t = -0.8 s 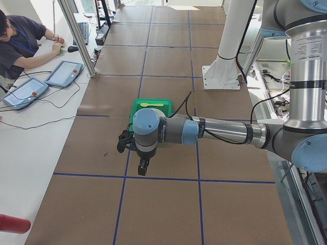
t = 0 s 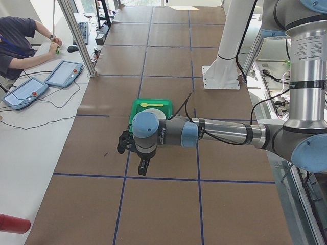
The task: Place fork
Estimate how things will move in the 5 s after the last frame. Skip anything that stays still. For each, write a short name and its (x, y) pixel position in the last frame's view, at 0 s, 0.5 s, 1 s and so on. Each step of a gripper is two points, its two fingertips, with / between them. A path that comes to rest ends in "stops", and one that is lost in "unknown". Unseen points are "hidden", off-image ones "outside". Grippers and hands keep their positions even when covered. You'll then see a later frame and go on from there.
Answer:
robot gripper: (142, 175)/(144, 172) (142, 154)/(143, 151) (143, 138)/(144, 135) (146, 135)/(147, 132) (149, 131)/(150, 128) (152, 129)/(153, 125) (153, 128)/(154, 125) (153, 127)/(153, 124) (151, 125)/(152, 123) (150, 123)/(151, 121) (151, 127)/(151, 125)

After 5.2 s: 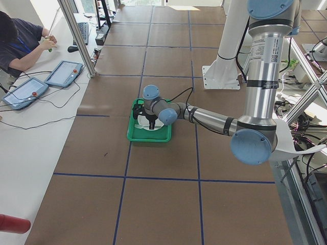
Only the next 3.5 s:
pale green plastic fork: (148, 127) (148, 131) (149, 134) (149, 136) hidden hidden hidden hidden
long stick with green handle: (53, 27) (51, 29) (50, 31) (49, 31) (48, 30) stops
robot gripper: (151, 129)/(152, 127) (152, 133)/(152, 131) (152, 137)/(153, 134) (151, 144)/(151, 141) (147, 156)/(147, 153) (143, 168)/(144, 165) (143, 177)/(144, 174) (146, 185)/(147, 181)

